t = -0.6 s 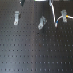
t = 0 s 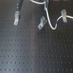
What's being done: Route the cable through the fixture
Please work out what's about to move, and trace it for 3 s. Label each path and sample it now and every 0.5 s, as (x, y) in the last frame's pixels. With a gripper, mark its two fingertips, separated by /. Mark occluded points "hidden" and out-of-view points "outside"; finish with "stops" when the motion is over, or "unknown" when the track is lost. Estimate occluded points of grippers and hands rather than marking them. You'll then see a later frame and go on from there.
white cable: (51, 25) (50, 25) (49, 26) (48, 26) stops
gripper: (45, 10)/(47, 10) (44, 11)/(45, 10) (42, 11)/(44, 11) (41, 12)/(42, 12) (41, 12)/(43, 12) stops

